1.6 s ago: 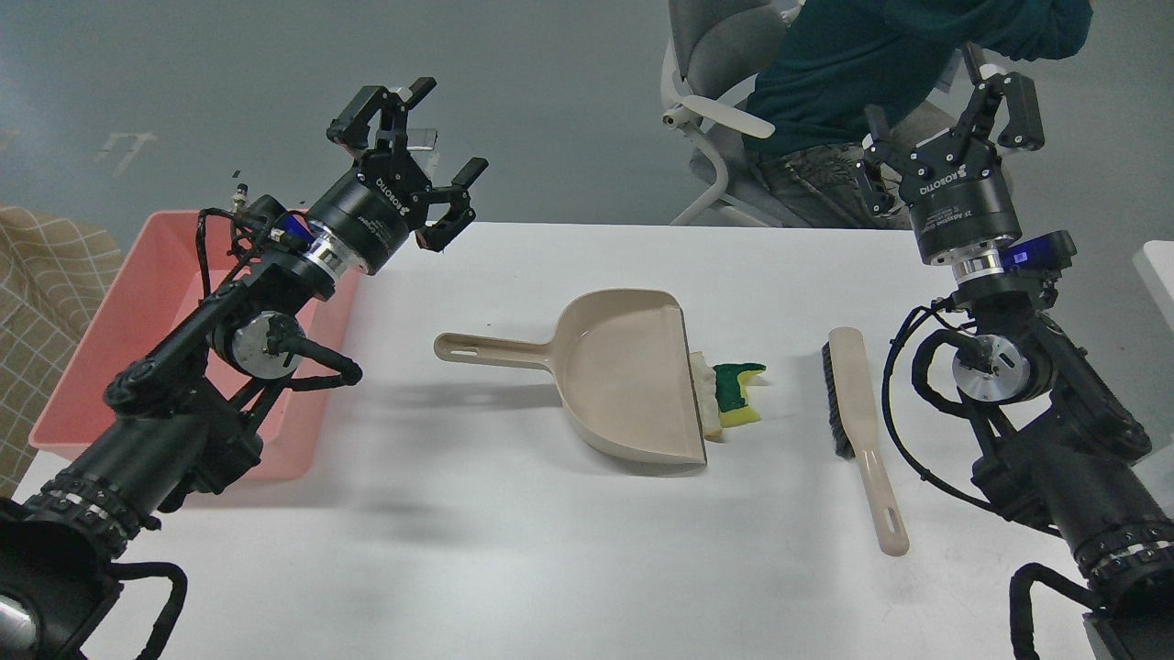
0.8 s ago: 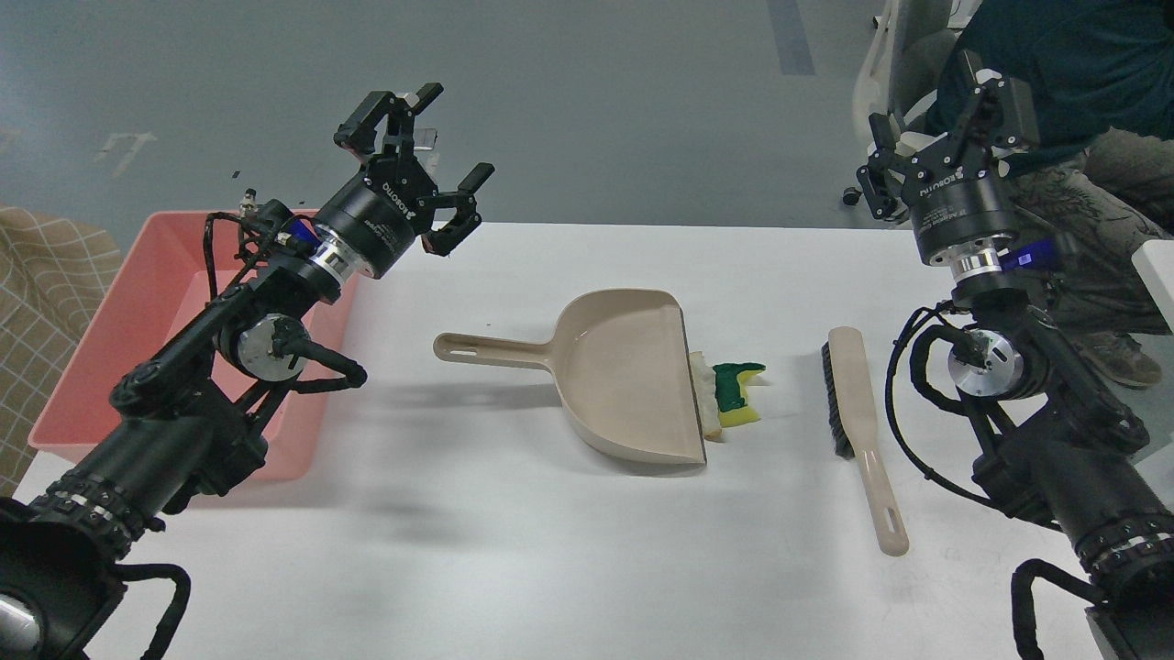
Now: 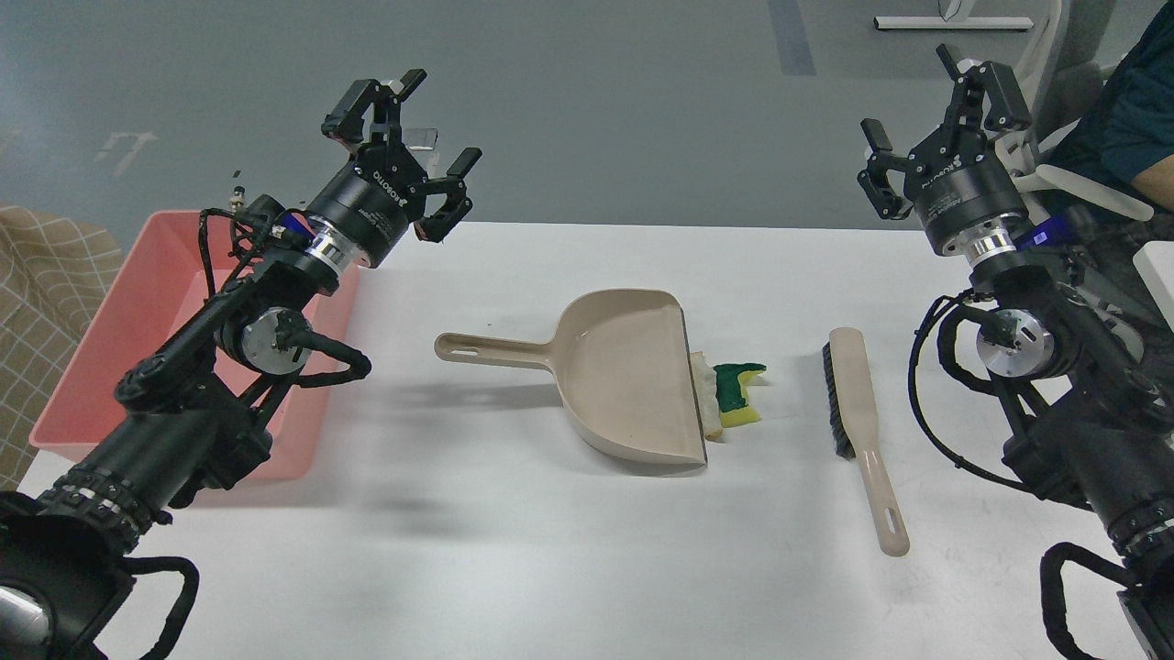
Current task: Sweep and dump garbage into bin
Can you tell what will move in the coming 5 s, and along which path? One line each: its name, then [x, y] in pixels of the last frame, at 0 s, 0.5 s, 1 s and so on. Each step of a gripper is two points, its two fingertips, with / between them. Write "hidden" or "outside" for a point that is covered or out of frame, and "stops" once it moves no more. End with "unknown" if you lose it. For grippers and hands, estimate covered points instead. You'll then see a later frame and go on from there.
robot's left gripper: [421, 77]/[473, 149] [415, 56]/[475, 127] [450, 93]/[492, 167] [470, 269]/[464, 319] [467, 358]/[445, 400] [492, 341]/[465, 382] [513, 315]/[484, 355] [503, 332]/[501, 334] [511, 343]/[511, 343] [507, 332]/[507, 332] [507, 333]/[507, 333]
robot's right gripper: [947, 49]/[873, 116] [964, 42]/[887, 111] [956, 46]/[879, 114] [963, 55]/[886, 121] [965, 57]/[888, 123] [965, 57]/[888, 123] [966, 57]/[889, 123] [966, 56]/[889, 122] [969, 53]/[891, 120] [996, 95]/[954, 170] [1007, 308]/[1039, 353]

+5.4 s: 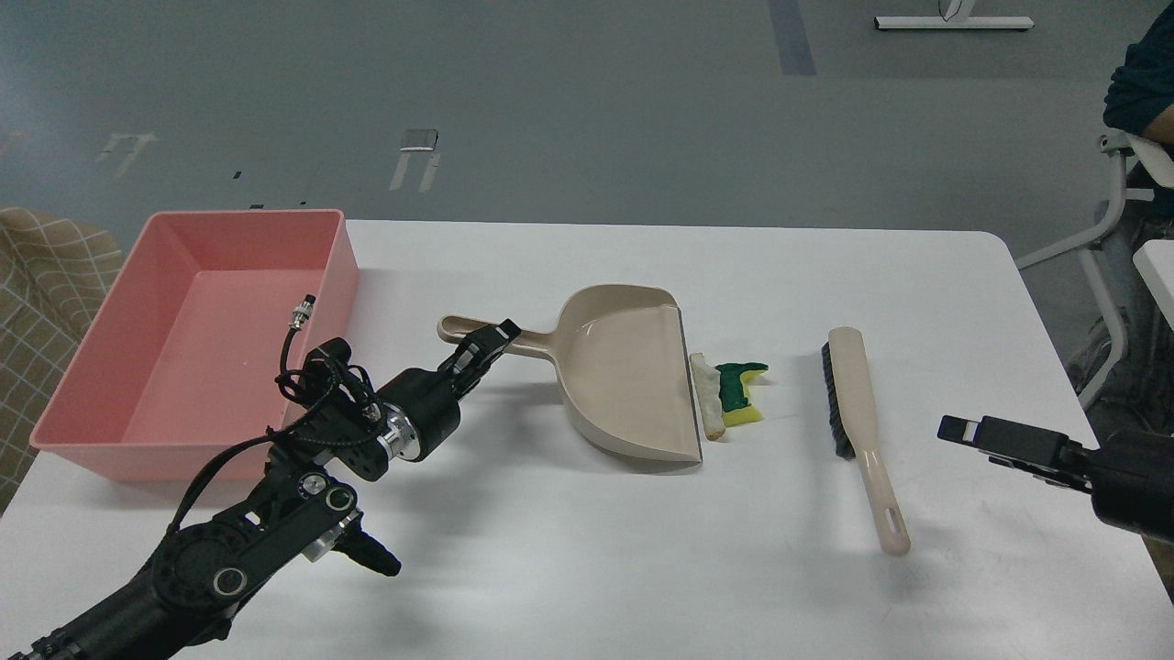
beige dustpan: [613, 368] [613, 368] [613, 368] [613, 368] [613, 368] [613, 368] [613, 368] [617, 368] [629, 364] [611, 300] [471, 206]
beige hand brush: [860, 424] [860, 424] [860, 424] [862, 425] [862, 424] [858, 414] [843, 406] [766, 414] [794, 350] [902, 344] [945, 392]
green and yellow sponge: [739, 392] [739, 392] [739, 392] [739, 392] [739, 392] [739, 392] [729, 390] [681, 378] [660, 370] [634, 301] [493, 206]
white bread piece: [708, 396] [708, 396] [708, 396] [708, 396] [708, 396] [708, 396] [698, 396] [651, 398] [638, 398] [614, 339] [478, 248]
robot's left gripper: [510, 336]/[510, 336] [511, 335]/[511, 335] [511, 335]/[511, 335] [511, 335]/[511, 335] [511, 335]/[511, 335] [511, 335]/[511, 335] [513, 336]/[513, 336] [515, 337]/[515, 337] [518, 333]/[518, 333] [509, 282]/[509, 282] [349, 170]/[349, 170]
robot's right gripper: [944, 428]/[990, 453] [876, 456]/[919, 473] [865, 460]/[907, 477] [861, 475]/[888, 486] [873, 490]/[876, 491] [872, 486]/[872, 486] [866, 474]/[866, 474] [770, 489]/[770, 489] [747, 419]/[747, 419] [949, 404]/[949, 404] [957, 455]/[957, 455]

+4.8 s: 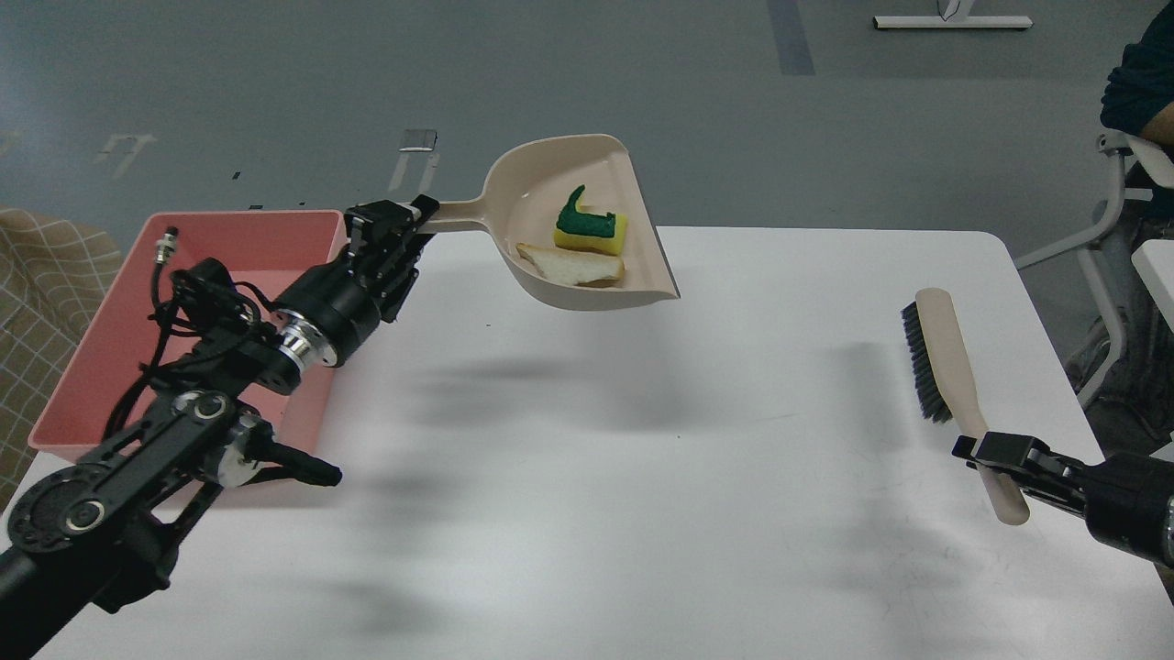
beige dustpan: [565, 224] [307, 176] [126, 233] [126, 239] [146, 180] [308, 139] [566, 259] [605, 334] [615, 364] [614, 372] [614, 376]
beige hand brush: [952, 391] [934, 394] [921, 396] [914, 395] [910, 393] [910, 394] [910, 396] [908, 399] [906, 401] [893, 399] [876, 403]
green and yellow sponge: [589, 224] [327, 174] [161, 243] hidden hidden [301, 334] stops
white bread piece: [570, 266] [318, 218] [150, 286] [241, 330] [292, 354] hidden hidden hidden hidden hidden hidden
robot's left gripper: [444, 220]/[444, 220] [158, 167]/[158, 167] outside outside outside [126, 57]/[126, 57] [453, 219]/[453, 219] [498, 284]/[498, 284] [517, 308]/[514, 315] [520, 305]/[494, 351] [525, 377]/[495, 419]
robot's right gripper: [962, 452]/[962, 452] [943, 455]/[943, 455] [929, 456]/[929, 456] [922, 458]/[922, 458] [919, 455]/[919, 455] [919, 455]/[919, 455] [919, 458]/[919, 458] [917, 460]/[917, 460] [917, 462]/[917, 462] [910, 461]/[910, 461] [879, 462]/[879, 462]

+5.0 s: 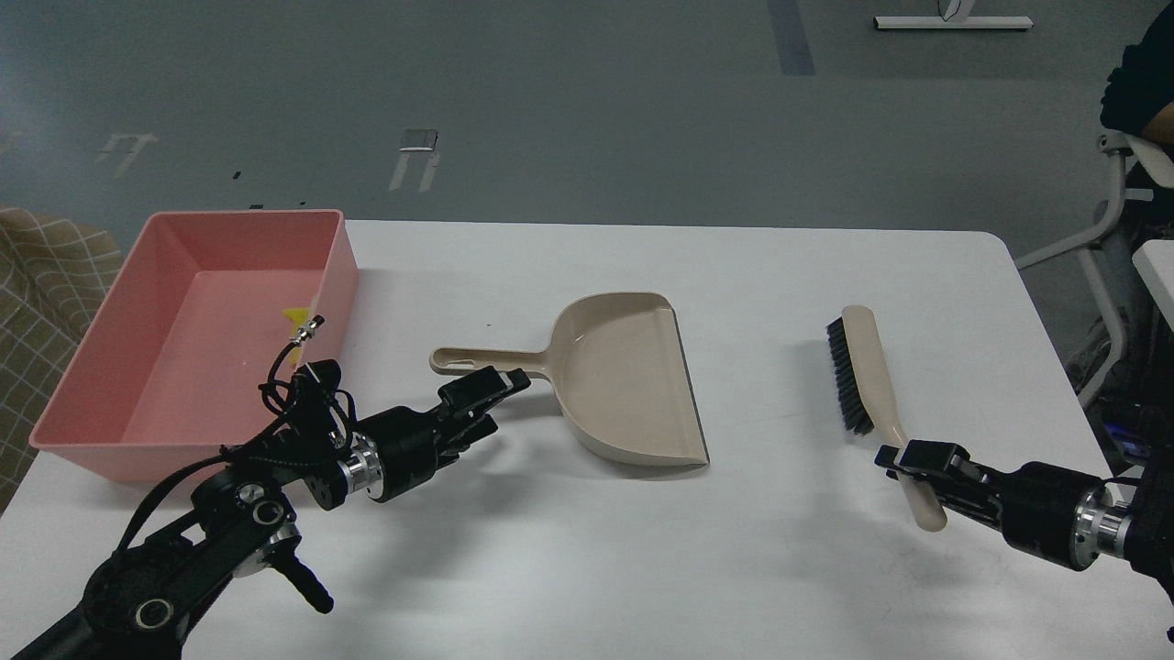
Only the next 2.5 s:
robot's left gripper: [524, 378]/[495, 420] [526, 392]/[499, 435] [497, 368]/[475, 414] [361, 227]/[382, 297] outside/[364, 41] outside/[451, 78]
robot's right gripper: [880, 462]/[880, 462] [882, 460]/[901, 479] [899, 449]/[937, 490] [1006, 317]/[1023, 372] outside/[1096, 24] outside

